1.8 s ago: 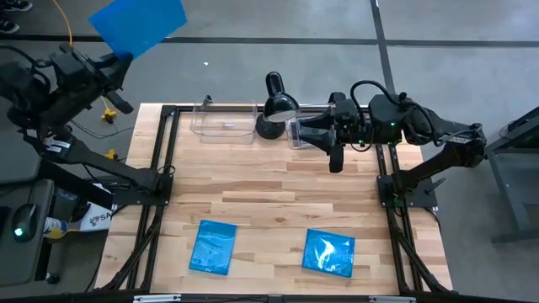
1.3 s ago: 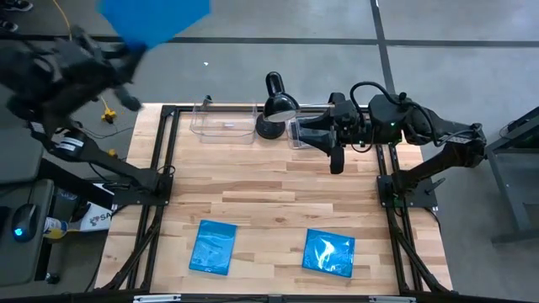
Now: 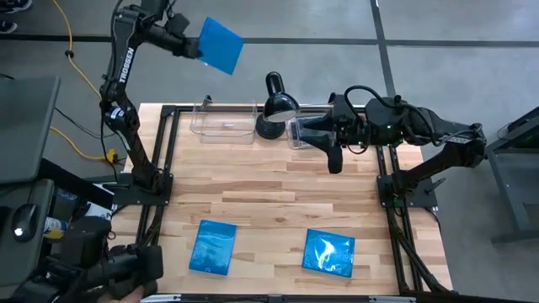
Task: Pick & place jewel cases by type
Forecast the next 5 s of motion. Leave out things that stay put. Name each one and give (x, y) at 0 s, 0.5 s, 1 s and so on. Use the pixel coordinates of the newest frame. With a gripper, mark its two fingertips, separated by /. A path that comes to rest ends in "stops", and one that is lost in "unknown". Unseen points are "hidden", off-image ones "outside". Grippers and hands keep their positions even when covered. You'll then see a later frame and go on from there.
blue wrapped jewel case: (219, 45) (215, 67) (214, 89) (217, 107) (219, 113) (224, 114) (230, 115) (234, 116) (233, 117) (230, 121) (227, 125)
robot's left gripper: (202, 55)/(203, 55) (196, 66)/(196, 66) (196, 96)/(196, 96) (201, 118)/(202, 118) (208, 122)/(209, 122) (212, 118)/(213, 117) (219, 126)/(221, 125) (221, 125)/(227, 125) (217, 127)/(228, 129) (213, 124)/(225, 127) (214, 113)/(224, 118)
robot's right gripper: (300, 139)/(302, 128) (298, 138)/(301, 128) (297, 146)/(299, 135) (298, 149)/(300, 138) (299, 149)/(300, 138) (299, 146)/(301, 135) (299, 144)/(302, 133) (299, 145)/(302, 134) (290, 157)/(293, 147) (287, 159)/(289, 150) (287, 159)/(289, 150)

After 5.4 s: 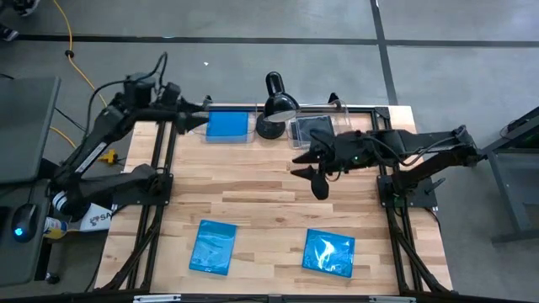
blue wrapped jewel case: (213, 247) (213, 247) (213, 247) (213, 247) (213, 247) (213, 247) (213, 247) (213, 247) (213, 247) (213, 247) (228, 233)
robot's left gripper: (205, 108)/(209, 119) (167, 137)/(172, 147) (177, 130)/(178, 140) (191, 106)/(189, 119) (238, 148)/(234, 165) (230, 181)/(235, 200) (219, 225)/(230, 238) (205, 249)/(218, 263) (184, 251)/(197, 268) (182, 248)/(195, 266) (202, 228)/(207, 248)
robot's right gripper: (290, 172)/(292, 163) (293, 188)/(295, 178) (272, 210)/(273, 200) (261, 196)/(263, 186) (259, 181)/(262, 173) (269, 184)/(273, 176) (271, 190)/(273, 181) (266, 197)/(268, 188) (262, 208)/(263, 199) (258, 205)/(261, 196) (260, 211)/(262, 202)

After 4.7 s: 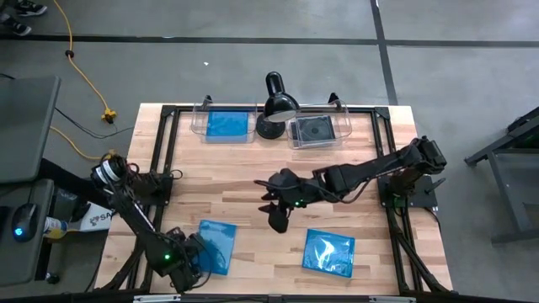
blue wrapped jewel case: (213, 247) (238, 223) (254, 202) (254, 195) (253, 195) (253, 195) (253, 195) (253, 195) (253, 195) (253, 196) (251, 202)
robot's left gripper: (187, 244)/(197, 263) (215, 213)/(218, 234) (232, 186)/(237, 206) (214, 181)/(223, 200) (201, 199)/(212, 216) (221, 207)/(233, 223) (223, 215)/(238, 224) (233, 218)/(248, 225) stops
robot's right gripper: (259, 208)/(262, 199) (260, 213)/(263, 204) (280, 195)/(286, 188) (282, 176)/(288, 168) (271, 179)/(275, 173) (270, 181)/(275, 172) (270, 173)/(275, 164) (267, 181)/(272, 173) (270, 182)/(275, 174) (269, 186)/(274, 178) (268, 202)/(273, 194)

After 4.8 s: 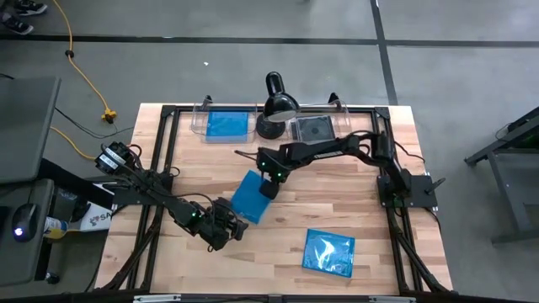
blue wrapped jewel case: (252, 198) (249, 209) (250, 218) (252, 223) (253, 225) (253, 225) (253, 226) (254, 227) (255, 227) (253, 225) (253, 221)
robot's left gripper: (234, 217)/(248, 225) (229, 217)/(243, 228) (227, 217)/(239, 232) (229, 220)/(239, 235) (230, 220)/(240, 236) (229, 220)/(239, 236) (230, 220)/(241, 235) (231, 220)/(242, 235) (234, 222)/(245, 236) (233, 219)/(244, 233) (232, 217)/(243, 232)
robot's right gripper: (268, 194)/(273, 186) (271, 220)/(278, 212) (267, 235)/(276, 228) (259, 241)/(269, 236) (254, 242)/(263, 237) (252, 240)/(261, 234) (252, 237)/(262, 231) (252, 232)/(261, 226) (253, 226)/(263, 221) (257, 226)/(267, 221) (262, 220)/(262, 220)

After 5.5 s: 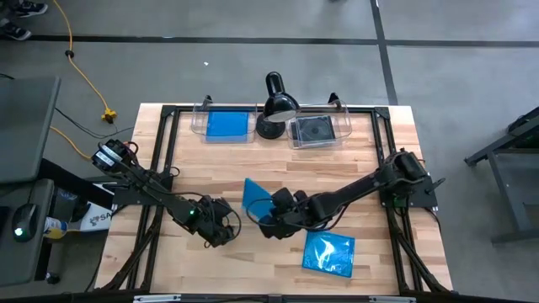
blue wrapped jewel case: (262, 203) (266, 185) (278, 180) (286, 172) (278, 172) (273, 169) (271, 167) (271, 167) (271, 168) (271, 170) (258, 136)
robot's left gripper: (221, 211)/(232, 227) (225, 210)/(235, 226) (239, 193)/(246, 212) (237, 160)/(234, 184) (242, 153)/(236, 176) (248, 158)/(240, 181) (248, 162)/(242, 178) (246, 168)/(245, 172) (245, 173)/(244, 174) (245, 175)/(245, 176) (238, 150)/(238, 151)
robot's right gripper: (269, 209)/(269, 209) (275, 194)/(275, 194) (291, 186)/(291, 186) (303, 178)/(303, 178) (296, 177)/(296, 177) (289, 173)/(289, 173) (288, 170)/(288, 170) (288, 170)/(288, 170) (291, 171)/(291, 171) (330, 153)/(328, 144) (345, 150)/(342, 139)

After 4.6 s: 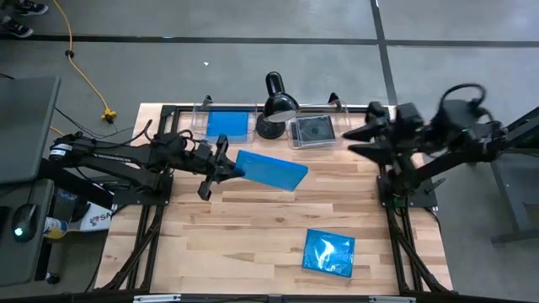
blue wrapped jewel case: (271, 170) (255, 128) (183, 86) (179, 87) (233, 122) (245, 98) (236, 78) (221, 58) (218, 62) (215, 80) (217, 96)
robot's left gripper: (245, 172)/(244, 174) (235, 143)/(234, 145) (176, 108)/(176, 110) (165, 99)/(165, 102) (207, 118)/(208, 120) (215, 106)/(215, 108) (198, 72)/(199, 74) (202, 67)/(203, 68) (193, 62)/(194, 63) (199, 91)/(200, 91) (205, 108)/(205, 108)
robot's right gripper: (342, 148)/(339, 139) (339, 154)/(337, 143) (313, 171)/(312, 160) (300, 179)/(299, 169) (299, 177)/(300, 167) (301, 182)/(301, 172) (301, 173)/(302, 164) (302, 173)/(304, 164) (301, 180)/(304, 171) (292, 185)/(296, 176) (293, 179)/(298, 170)

